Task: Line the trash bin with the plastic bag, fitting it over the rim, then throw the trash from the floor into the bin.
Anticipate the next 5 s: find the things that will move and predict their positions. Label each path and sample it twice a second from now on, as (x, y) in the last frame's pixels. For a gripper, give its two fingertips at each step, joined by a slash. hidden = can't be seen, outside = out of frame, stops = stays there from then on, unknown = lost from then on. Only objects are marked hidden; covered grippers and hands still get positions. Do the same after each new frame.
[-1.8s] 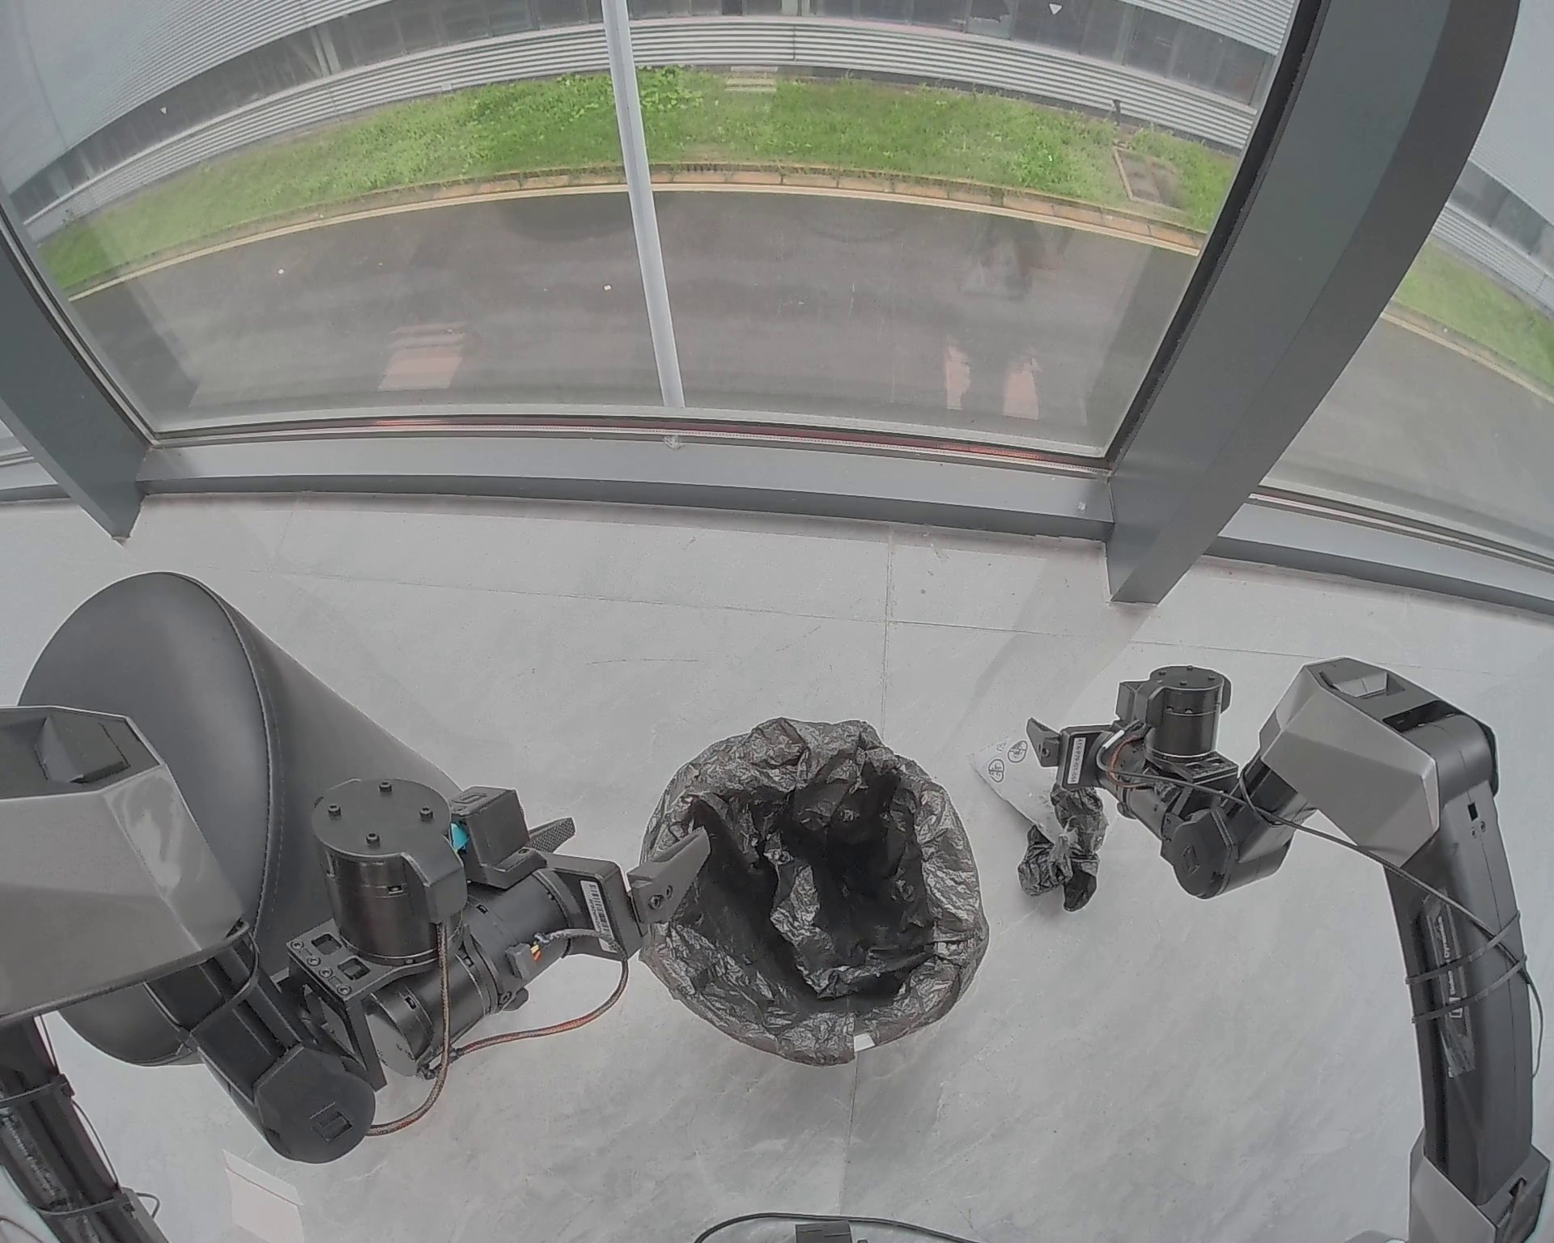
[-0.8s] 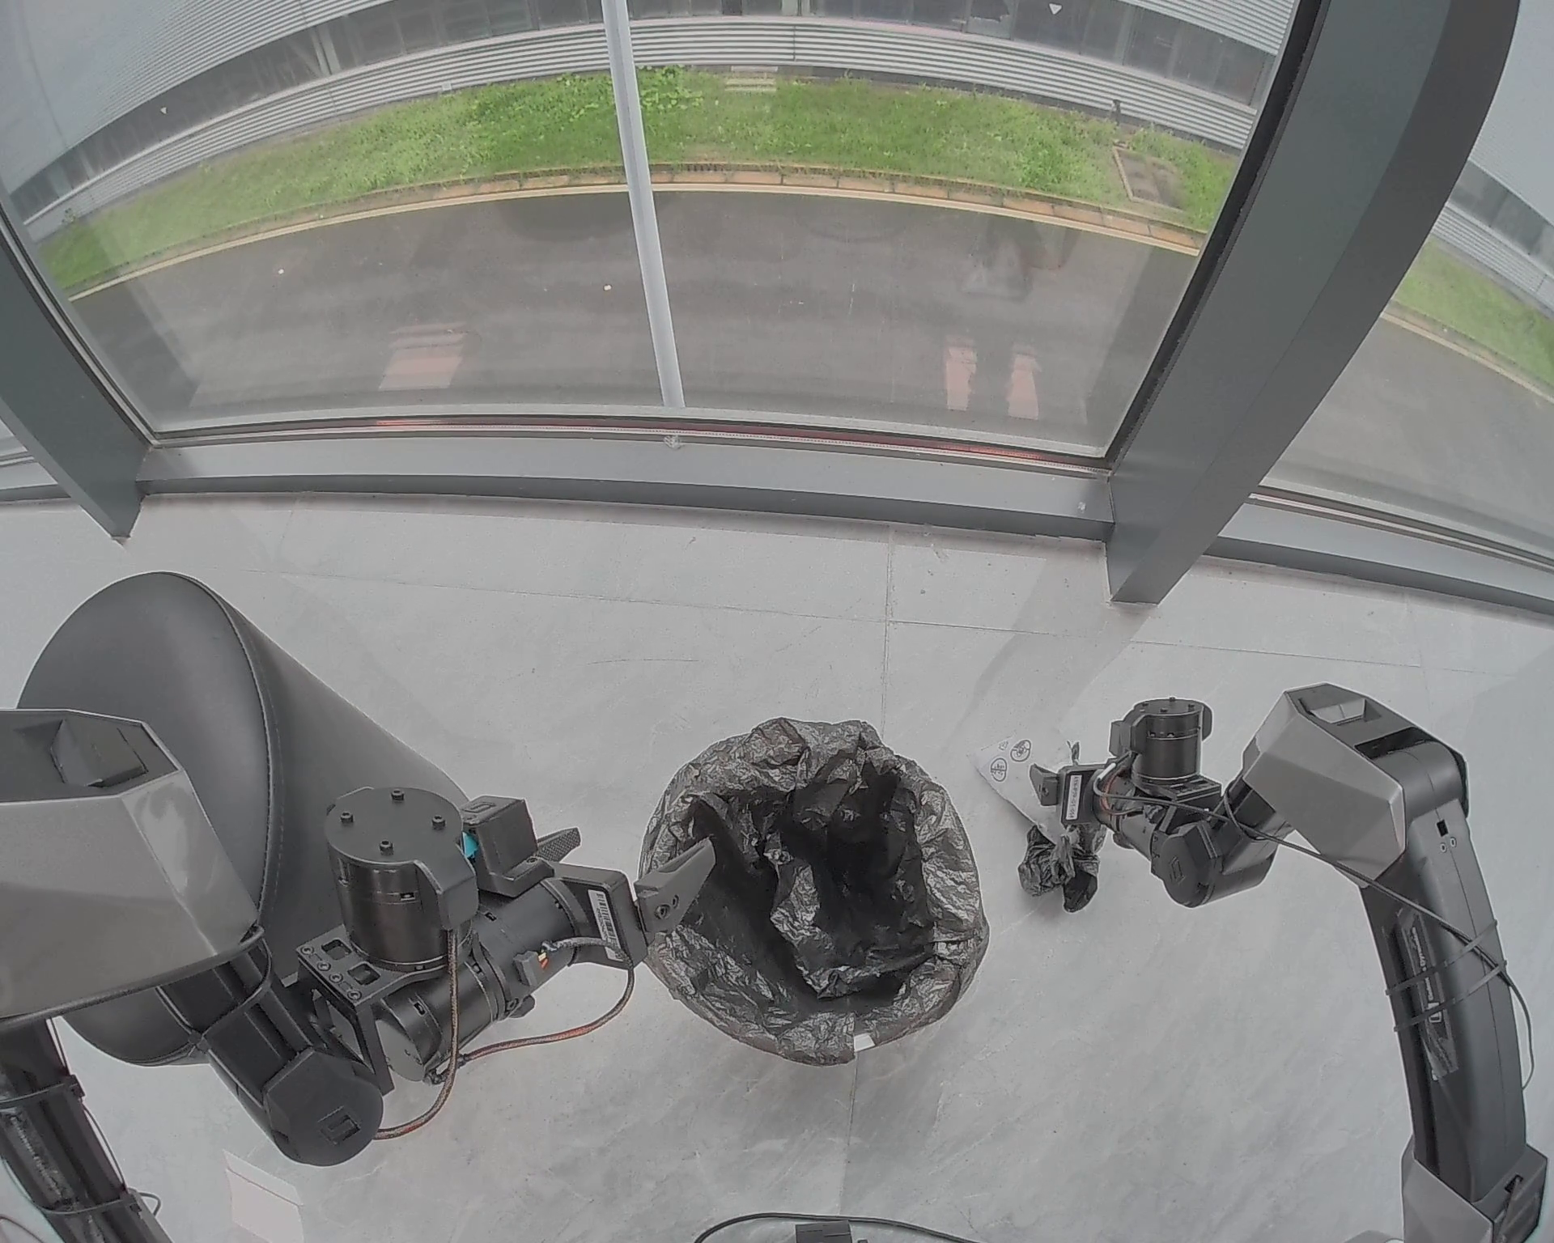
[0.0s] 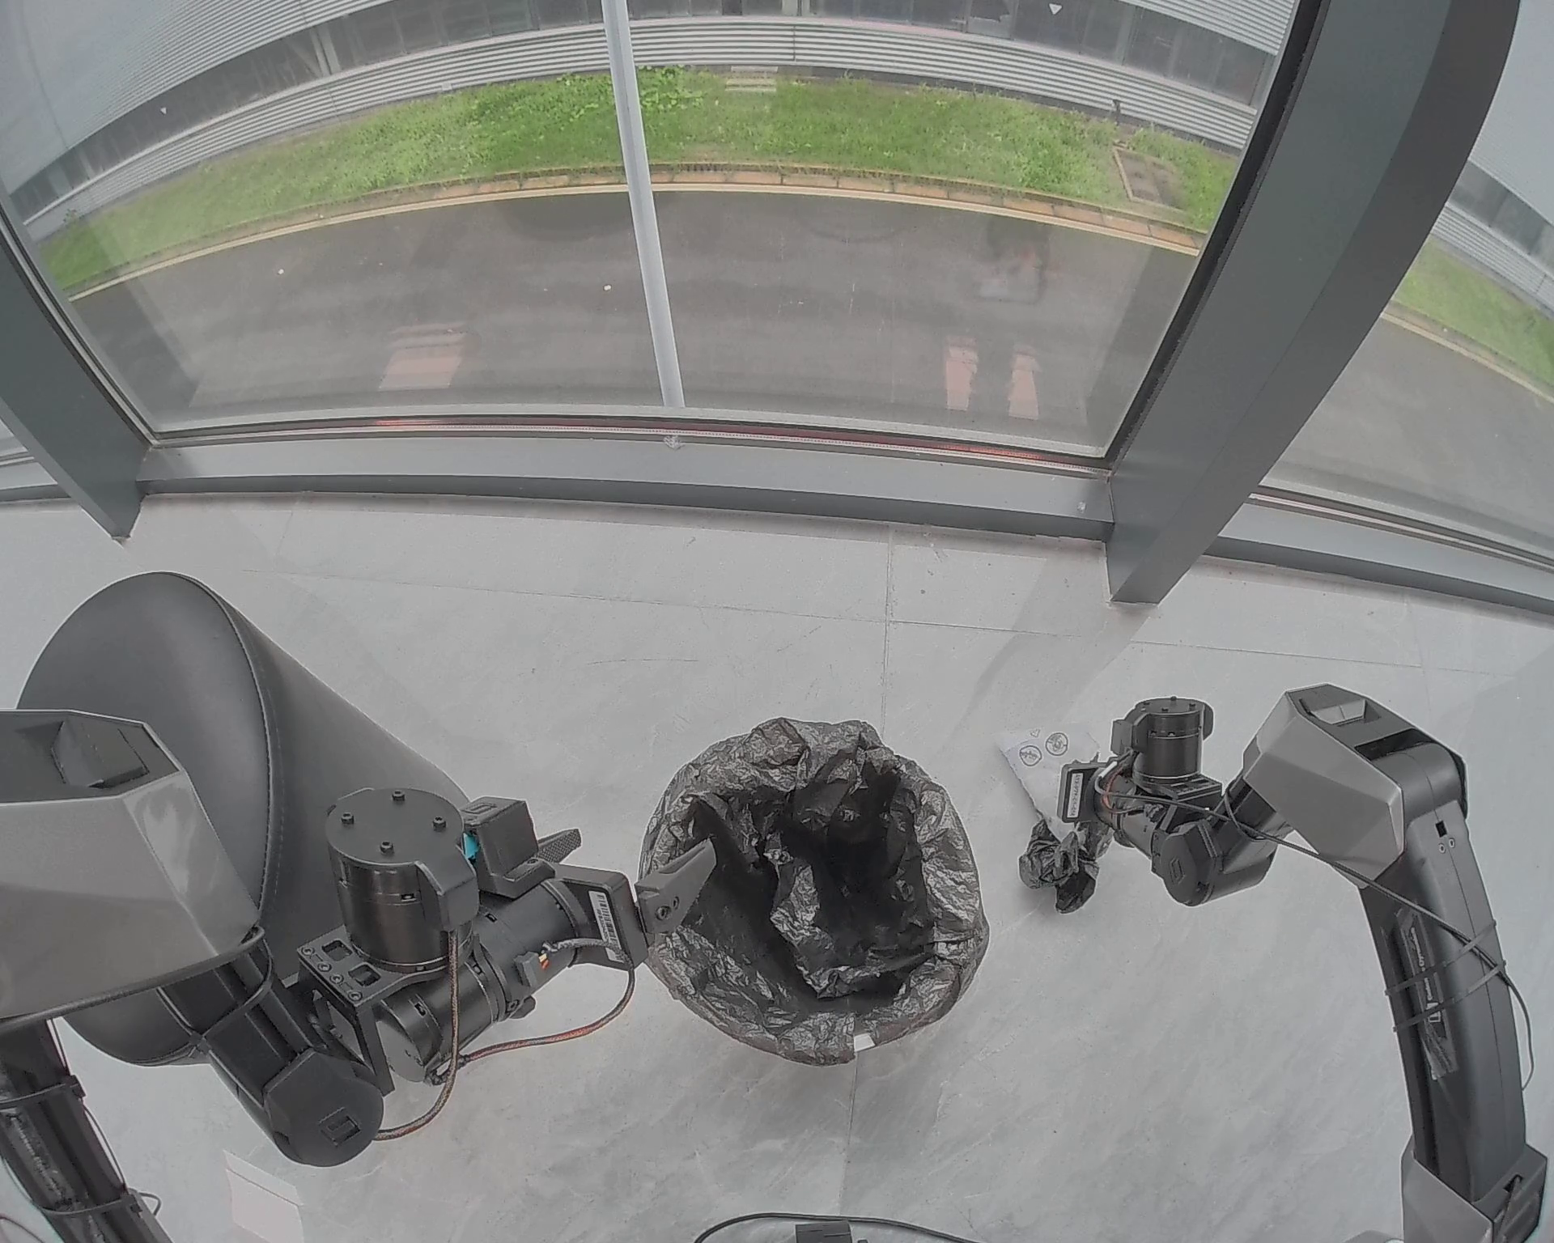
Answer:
white printed plastic wrapper: (1042, 777) (1048, 771) (1055, 715) (1035, 669) (967, 668) (888, 703) (813, 785) (795, 826) (793, 845) (797, 856) (804, 863)
crumpled black plastic: (1059, 867) (1063, 861) (1069, 815) (1051, 780) (1000, 798) (934, 854) (868, 935) (852, 968) (851, 982) (847, 974) (841, 959)
robot's right gripper: (1077, 769)/(1085, 768) (1080, 768)/(1084, 768) (1092, 707)/(1096, 707) (1084, 656)/(1089, 656) (1016, 648)/(1021, 648) (948, 691)/(954, 690) (866, 781)/(871, 779) (845, 827)/(851, 824) (843, 840)/(849, 838) (841, 834)/(850, 829) (782, 856)/(898, 796)

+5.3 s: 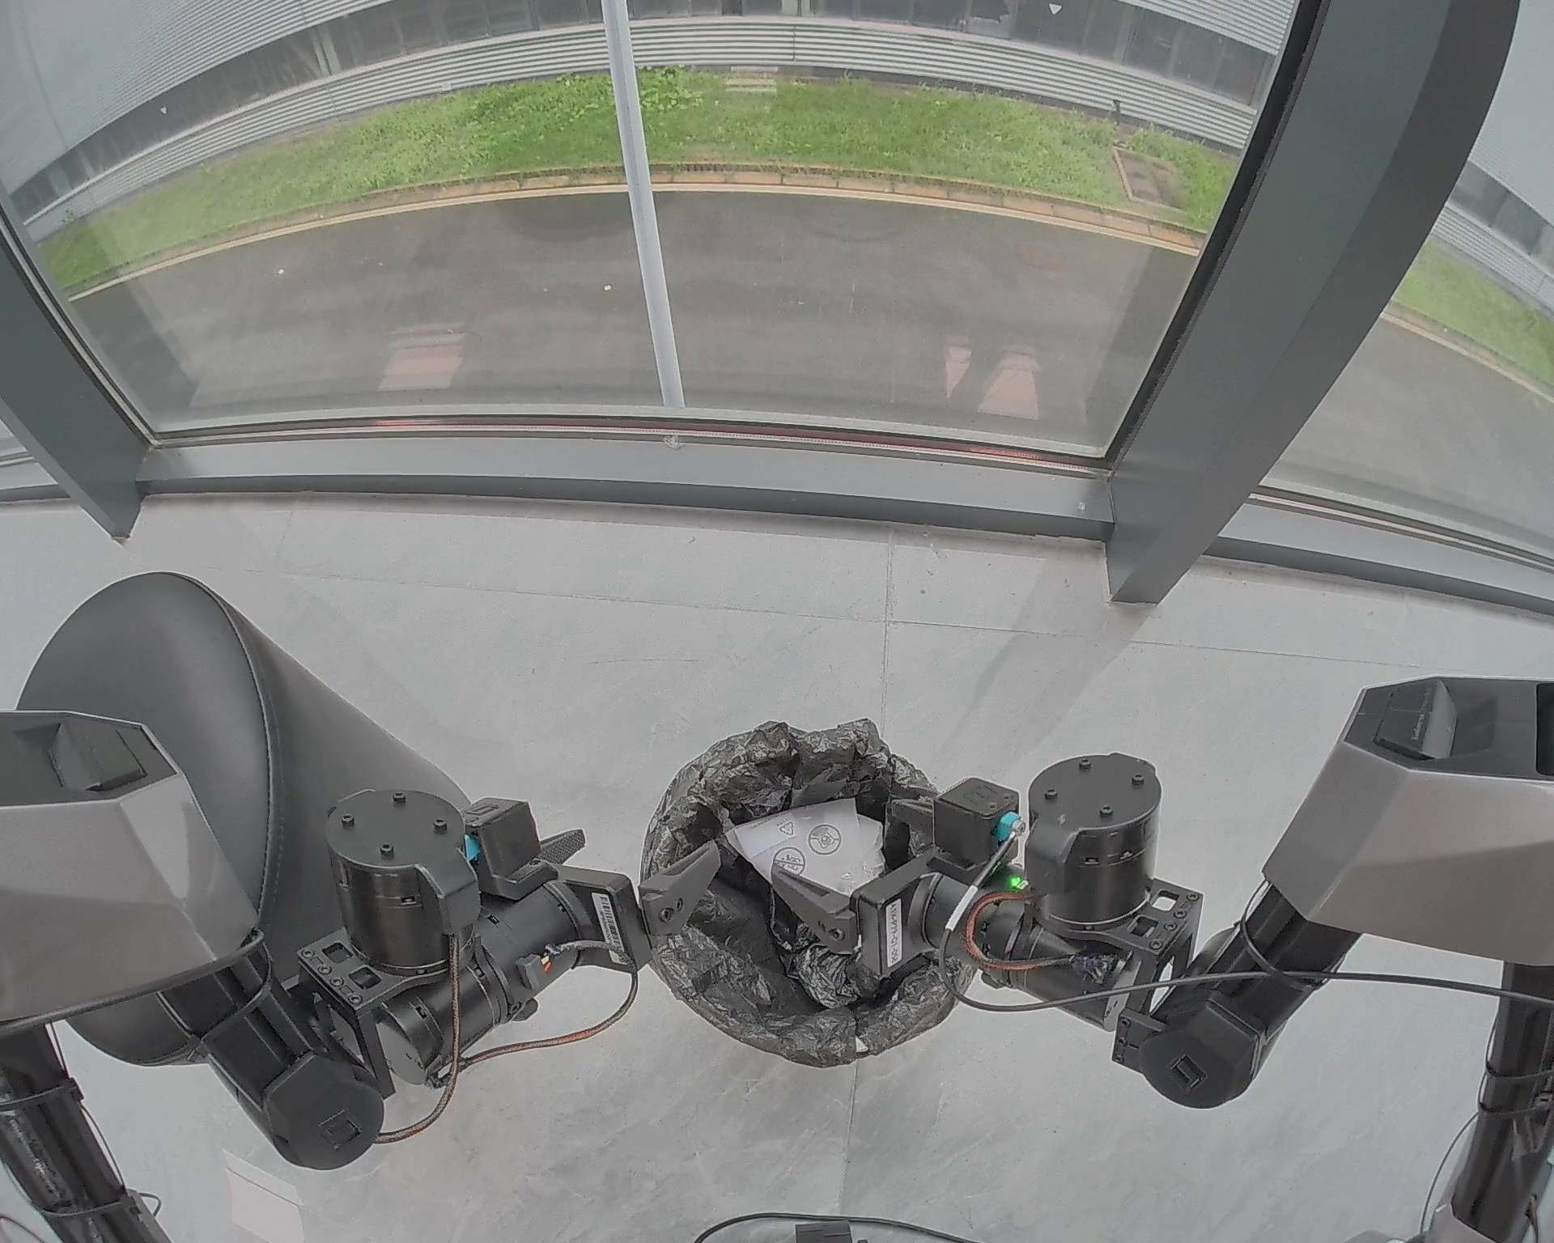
robot's left gripper: (589, 851)/(713, 865) (587, 851)/(711, 865) (587, 851)/(711, 865) (588, 853)/(712, 867) (588, 854)/(712, 868) (581, 840)/(707, 854) (540, 791)/(676, 831) (433, 722)/(588, 795) (269, 757)/(423, 853) (4, 851)/(122, 931) outside/(33, 995)
robot's right gripper: (781, 871)/(896, 811) (756, 900)/(869, 847) (720, 879)/(828, 839) (728, 867)/(831, 841) (732, 865)/(835, 844) (775, 841)/(890, 818) (1005, 775)/(1123, 738) (1311, 759)/(1420, 722) (1494, 852)/outside outside (1475, 1034)/outside

